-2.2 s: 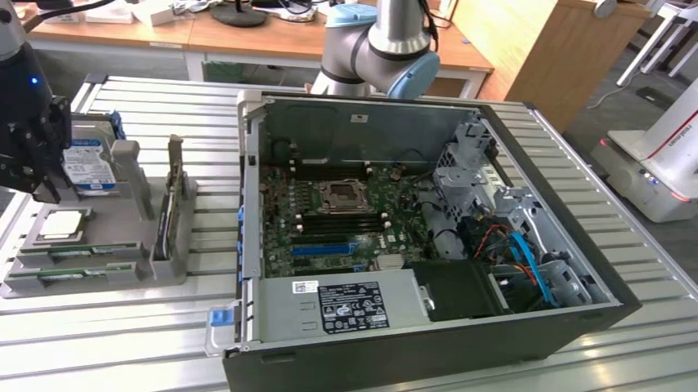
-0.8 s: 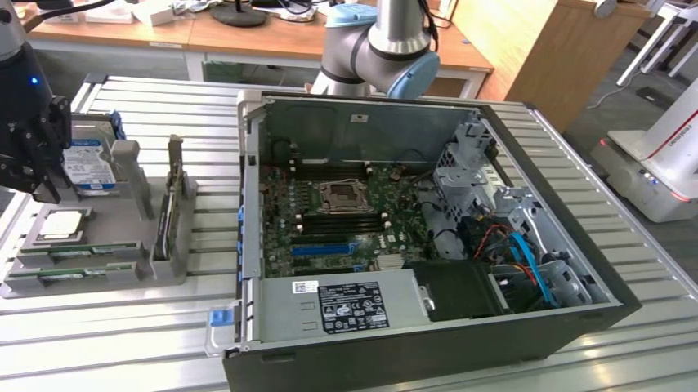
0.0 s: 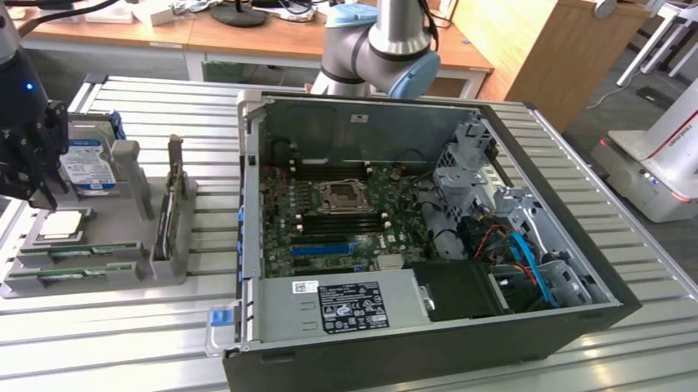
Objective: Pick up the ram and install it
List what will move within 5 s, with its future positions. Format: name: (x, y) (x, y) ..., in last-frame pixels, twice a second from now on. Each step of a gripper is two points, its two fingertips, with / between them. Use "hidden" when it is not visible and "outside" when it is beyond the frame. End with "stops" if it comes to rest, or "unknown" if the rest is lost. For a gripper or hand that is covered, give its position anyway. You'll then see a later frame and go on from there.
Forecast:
black robot gripper: (53, 209)/(65, 192) (51, 213)/(63, 196) (48, 218)/(61, 200) (46, 222)/(59, 205) (47, 224)/(60, 206) (49, 226)/(61, 208) (51, 229)/(63, 211) (53, 233)/(65, 215) (56, 236)/(68, 219) (59, 240)/(70, 223) (62, 243)/(73, 227)

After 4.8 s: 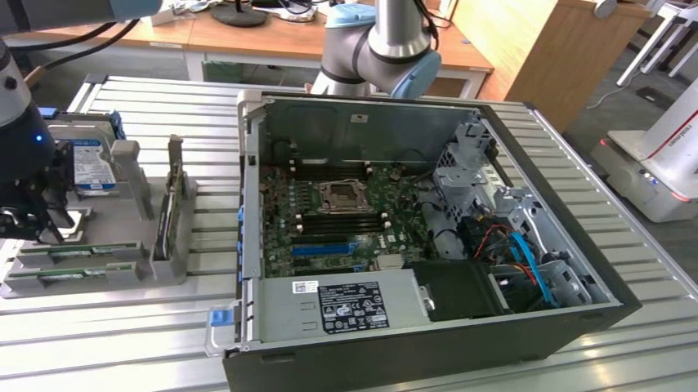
black robot gripper: (61, 242)/(72, 225) (63, 246)/(74, 229) (66, 250)/(76, 232) (67, 253)/(78, 235) (69, 254)/(79, 237) (69, 254)/(79, 237) (69, 255)/(79, 237) (69, 255)/(79, 237) (68, 258)/(77, 239) (67, 261)/(76, 243) (68, 264)/(76, 245)

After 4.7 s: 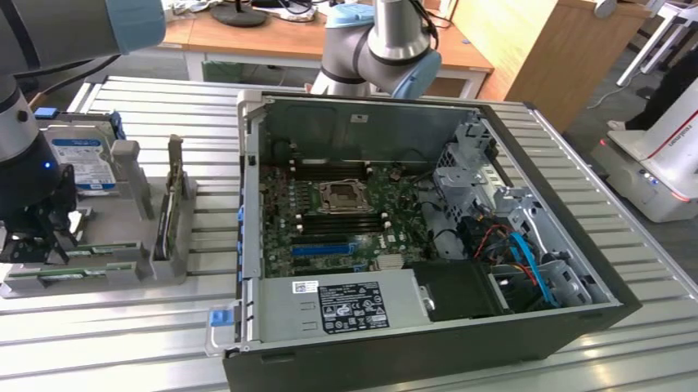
black robot gripper: (67, 262)/(75, 244) (68, 264)/(77, 246) (70, 267)/(79, 249) (72, 269)/(81, 252) (74, 271)/(82, 254) (75, 272)/(83, 256) stops

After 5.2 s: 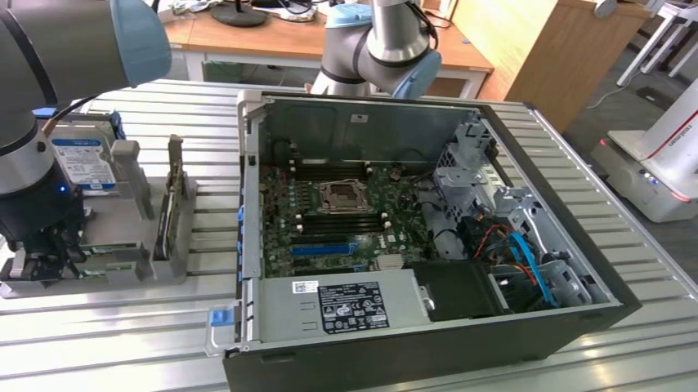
black robot gripper: (77, 277)/(85, 260) (78, 277)/(86, 260) (82, 277)/(90, 260) (87, 277)/(94, 260) (91, 277)/(97, 260) stops

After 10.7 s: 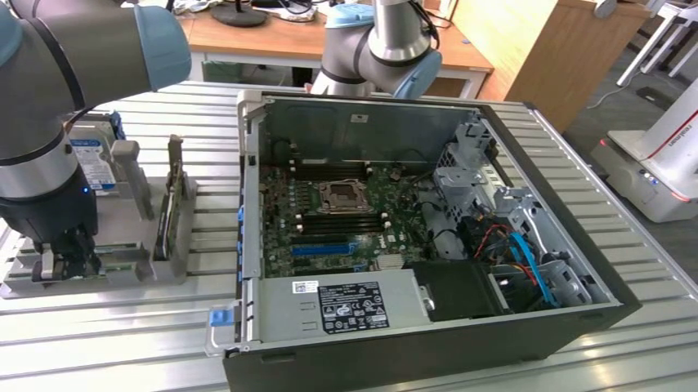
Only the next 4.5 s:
green RAM stick: (72, 273) (72, 273) (70, 271) (68, 268) (63, 262) (60, 257) (53, 247) (44, 234) (37, 222) (31, 212)
black robot gripper: (95, 273)/(97, 269) (95, 273)/(97, 268) (93, 270)/(95, 266) (91, 267)/(93, 262) (88, 261)/(91, 257) (86, 255)/(88, 251) (80, 245)/(83, 240) (73, 233)/(76, 229) (67, 220)/(69, 216) (61, 210)/(63, 206)

